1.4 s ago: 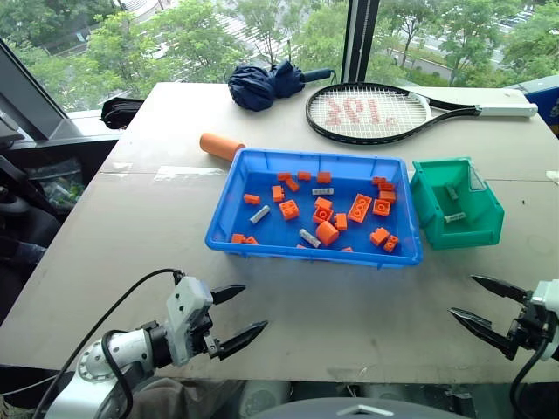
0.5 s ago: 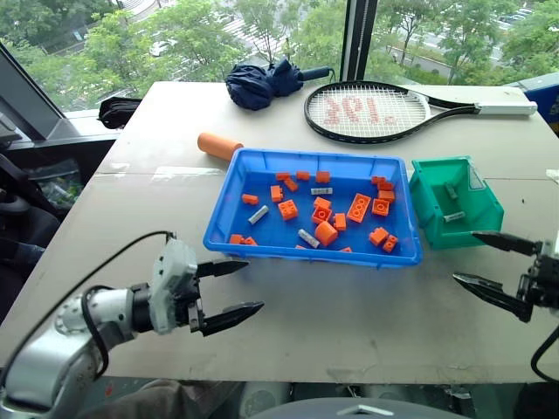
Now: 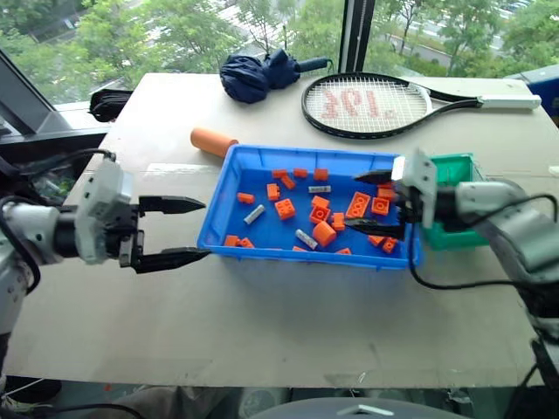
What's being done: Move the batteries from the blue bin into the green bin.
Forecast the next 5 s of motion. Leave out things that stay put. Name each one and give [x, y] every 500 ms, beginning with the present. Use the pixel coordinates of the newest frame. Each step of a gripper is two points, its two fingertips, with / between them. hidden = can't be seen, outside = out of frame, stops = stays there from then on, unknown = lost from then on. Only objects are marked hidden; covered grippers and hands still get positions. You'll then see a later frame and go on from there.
grey battery: [307, 238] [303, 238] [298, 238] [295, 238] hidden hidden hidden [295, 208] [292, 190] [405, 163] hidden
grey battery: [320, 189] [316, 188] [312, 187] [308, 186] [308, 184] [307, 182] hidden hidden hidden [312, 179] [308, 179]
grey battery: [254, 214] [250, 214] [245, 215] stops
small orange brick: [300, 251] [296, 251] [293, 251] [290, 251] [291, 242] [292, 237] stops
left gripper: [206, 206]/[211, 251] [200, 210]/[204, 256] [193, 215]/[196, 261] [190, 218]/[191, 266] [192, 218]/[193, 267] [193, 217]/[195, 266] [192, 212]/[195, 259] [191, 206]/[195, 253] [195, 201]/[199, 247] [245, 155]/[249, 207] [249, 149]/[257, 199]
right gripper: [354, 178]/[342, 222] [333, 194]/[322, 231] [311, 209]/[301, 241] [294, 223]/[286, 249] [293, 225]/[288, 240] [293, 224]/[289, 232] [292, 215]/[290, 223] [292, 205]/[290, 214] [290, 185]/[287, 194] [402, 160]/[397, 169] [401, 165]/[395, 178]

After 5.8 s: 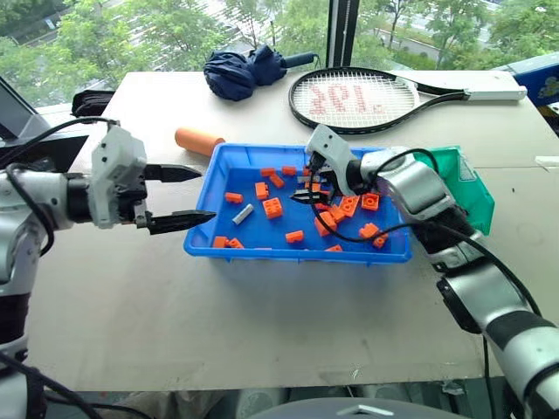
grey battery: [308, 179] [306, 179] [305, 187] [305, 196] [304, 185] [303, 179] [302, 179] [301, 179] [301, 179] [293, 183] [282, 188]
left gripper: [203, 175]/[217, 214] [185, 177]/[204, 218] [183, 175]/[202, 215] [183, 172]/[203, 212] [186, 171]/[204, 212] [190, 171]/[207, 211] [195, 170]/[211, 210] [200, 169]/[216, 209] [197, 170]/[213, 210] [189, 172]/[206, 211] [186, 172]/[203, 211]
right gripper: [300, 171]/[289, 197] [296, 170]/[288, 194] [298, 175]/[291, 202] [300, 180]/[293, 208] [302, 180]/[299, 199] [309, 179]/[305, 193] [321, 174]/[313, 192] [333, 169]/[321, 191] [314, 171]/[301, 196] [294, 178]/[288, 198] [291, 185]/[289, 193]

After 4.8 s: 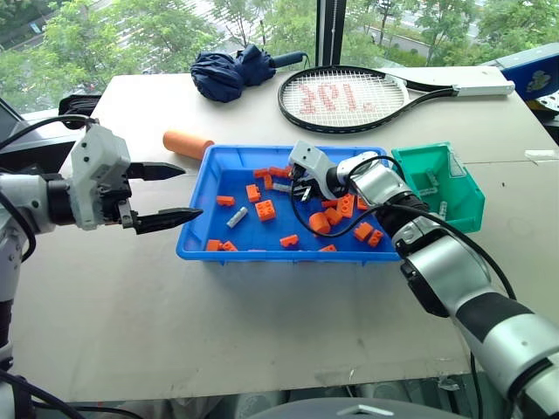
grey battery: [283, 188] [281, 189] [356, 152] [431, 174] [440, 201] hidden hidden hidden hidden hidden hidden
grey battery: [237, 217] [237, 217] [246, 214] [243, 215] [245, 214] [248, 213] [249, 215] [257, 223] [268, 217] [312, 201] [315, 208]
left gripper: [186, 172]/[204, 210] [185, 172]/[203, 211] [223, 160]/[238, 203] [258, 150]/[267, 197] [212, 159]/[226, 196] [216, 174]/[229, 207] [249, 195]/[254, 224] [259, 219]/[260, 227] [269, 213]/[270, 221] [312, 196]/[314, 206] [318, 192]/[317, 218]
right gripper: [291, 184]/[289, 193] [290, 185]/[288, 194] [366, 153]/[362, 163] [444, 171]/[439, 177] [406, 149]/[386, 173] [370, 163]/[350, 199] [363, 185]/[344, 223] [364, 182]/[344, 222] [373, 177]/[352, 216] [398, 172]/[370, 207] [398, 175]/[370, 209]

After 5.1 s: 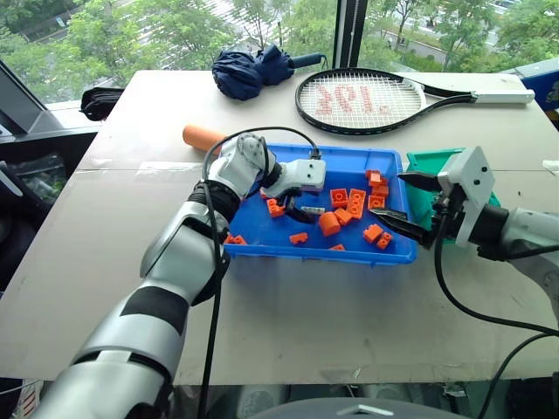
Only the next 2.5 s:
grey battery: [314, 210] [311, 209] [318, 206] [369, 191] [420, 176] [454, 173]
left gripper: [318, 192]/[316, 222] [275, 188]/[276, 228] [235, 187]/[239, 230] [262, 165]/[266, 209] [288, 143]/[294, 188] [303, 132]/[310, 176]
right gripper: [397, 175]/[369, 210] [351, 184]/[331, 215] [317, 192]/[307, 216] [367, 180]/[358, 198] [416, 169]/[410, 180] [452, 168]/[446, 175]

